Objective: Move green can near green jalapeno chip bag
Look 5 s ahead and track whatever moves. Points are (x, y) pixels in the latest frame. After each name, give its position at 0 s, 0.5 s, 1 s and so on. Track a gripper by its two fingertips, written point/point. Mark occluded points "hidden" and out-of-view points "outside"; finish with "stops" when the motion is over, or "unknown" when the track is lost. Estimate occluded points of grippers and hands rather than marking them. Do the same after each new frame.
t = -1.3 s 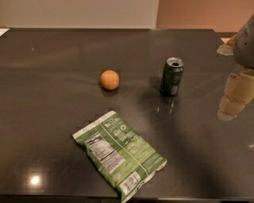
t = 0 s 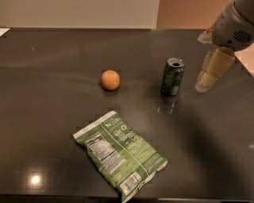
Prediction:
green soda can: (172, 77) (172, 77) (172, 77) (172, 77) (172, 77) (172, 75) (171, 75) (165, 83) (160, 92) (157, 100) (155, 107)
robot gripper: (200, 89)/(199, 39) (192, 86)/(193, 42) (183, 83)/(186, 45) (176, 81)/(180, 47) (171, 80)/(173, 54) (171, 77)/(173, 58) (169, 77)/(171, 59) (166, 84)/(165, 64) (164, 96)/(159, 72) (160, 105)/(153, 80) (159, 112)/(150, 87)

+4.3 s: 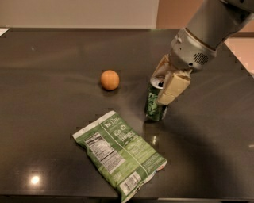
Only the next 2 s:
green soda can: (157, 98) (155, 105) (154, 109) (153, 111) (153, 112)
robot gripper: (161, 103)/(154, 77) (160, 110)/(151, 84) (158, 114)/(149, 89) (160, 120)/(147, 88) (169, 134)/(146, 80)

